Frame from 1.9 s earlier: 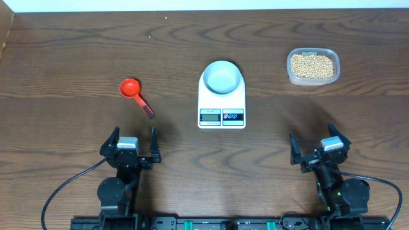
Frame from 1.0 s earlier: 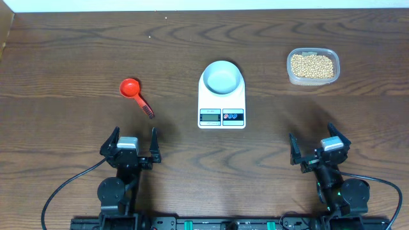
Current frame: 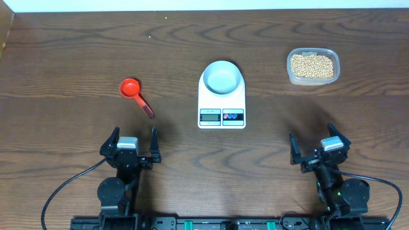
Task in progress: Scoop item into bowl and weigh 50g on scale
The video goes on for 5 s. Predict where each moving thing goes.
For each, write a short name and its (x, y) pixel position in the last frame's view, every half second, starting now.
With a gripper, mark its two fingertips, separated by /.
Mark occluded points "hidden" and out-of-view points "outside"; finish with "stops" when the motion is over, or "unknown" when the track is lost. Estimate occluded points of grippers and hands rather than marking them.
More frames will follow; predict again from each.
robot's left gripper: (120, 127)/(154, 130) (120, 127)/(154, 130) (120, 127)/(154, 130) (120, 127)/(154, 130) (119, 114)/(154, 117) (129, 104)/(161, 106) (135, 90)/(164, 89) (148, 102)/(172, 100) (126, 90)/(148, 82) (117, 91)/(135, 84) (122, 92)/(134, 87)

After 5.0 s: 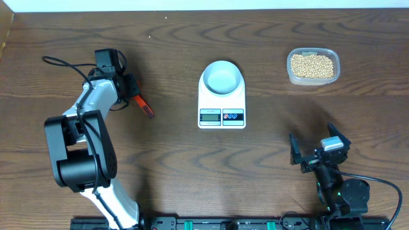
red measuring scoop: (135, 96) (137, 95) (153, 85) (175, 81) (227, 95) (246, 79) (249, 69) (243, 66) (233, 72) (220, 82) (221, 82)
robot's left gripper: (122, 92)/(134, 87) (128, 92)/(130, 91) (129, 74)/(130, 74) (168, 75)/(168, 74) (221, 87)/(222, 87) (239, 67)/(240, 67) (240, 60)/(241, 60) (237, 62)/(238, 61) (220, 77)/(220, 76) (210, 86)/(210, 85) (209, 86)/(209, 85)
robot's right gripper: (291, 134)/(326, 124) (291, 134)/(326, 124) (291, 134)/(326, 124) (291, 134)/(326, 124) (290, 134)/(325, 123) (273, 151)/(304, 125) (271, 146)/(298, 113) (270, 111)/(281, 75) (271, 82)/(272, 64) (237, 82)/(244, 78) (233, 80)/(238, 78)

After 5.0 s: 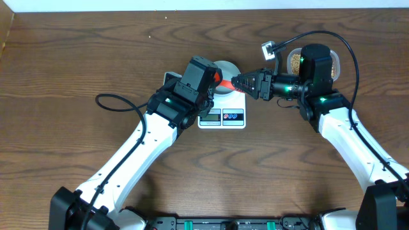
red measuring scoop: (221, 82) (221, 82) (221, 82) (221, 82) (223, 83) (228, 85) (238, 87) (246, 87) (254, 81) (266, 69) (276, 68)
robot's left gripper: (209, 86)/(209, 85) (209, 86)/(209, 85) (208, 89)/(208, 88) (209, 89)/(209, 88) (206, 102)/(212, 75) (196, 96)/(208, 70) (189, 91)/(212, 73) (188, 91)/(212, 74) (189, 92)/(214, 75) (190, 92)/(215, 75) (187, 93)/(216, 79)
robot's right gripper: (233, 80)/(238, 78) (224, 85)/(228, 84) (225, 85)/(228, 84) (226, 85)/(227, 85) (226, 85)/(226, 85) (232, 85)/(232, 85) (243, 89)/(243, 89) (249, 91)/(249, 91) (259, 83)/(259, 83) (272, 69)/(272, 69) (278, 72)/(278, 72)

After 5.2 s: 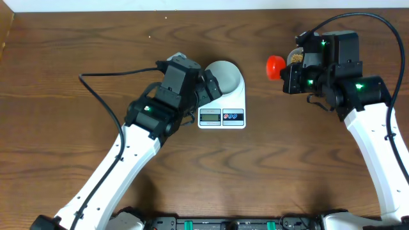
red measuring scoop: (280, 70) (284, 68) (286, 67) (288, 66) stops
robot's left gripper: (188, 93)/(217, 80) (192, 97)/(221, 87) (207, 106)/(224, 102) (224, 116)/(225, 116) (227, 118)/(228, 118) (226, 114)/(227, 114) stops
robot's right gripper: (282, 72)/(282, 72) (285, 70)/(285, 70) (285, 65)/(285, 65) (288, 67)/(288, 67) (290, 68)/(290, 68) stops

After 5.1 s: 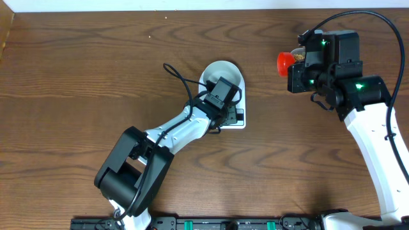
red measuring scoop: (290, 67) (291, 66) (291, 65) (291, 66) (291, 67) (291, 67) (291, 68) (295, 67) (316, 58) (335, 49) (333, 52)
robot's left gripper: (227, 115)/(228, 115) (227, 110)/(228, 110) (226, 112)/(227, 112) (222, 118)/(223, 118) (212, 115)/(213, 115) (200, 111)/(201, 111) (193, 111)/(208, 119) (187, 109)/(214, 123) stops
robot's right gripper: (290, 70)/(290, 70) (291, 68)/(291, 68) (291, 69)/(291, 69) (291, 69)/(291, 69) (291, 70)/(291, 70) (291, 70)/(291, 70) (291, 70)/(291, 70) (291, 71)/(291, 71) (308, 63)/(308, 63) (335, 52)/(335, 52) (332, 52)/(332, 52)

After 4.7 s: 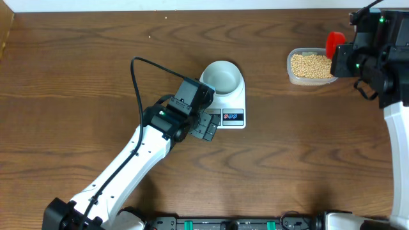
red measuring scoop: (339, 49) (330, 54) (328, 59) (325, 66) (324, 68) (323, 67) (322, 67) (326, 66) (308, 64) (274, 63) (240, 61)
robot's right gripper: (338, 52)/(338, 52) (328, 53)/(328, 53) (327, 54)/(327, 54) (324, 66)/(324, 66) (320, 69)/(320, 69) (323, 69)/(323, 69) (318, 70)/(318, 70) (332, 70)/(332, 70) (337, 62)/(337, 62) (293, 59)/(293, 59) (248, 64)/(248, 64)

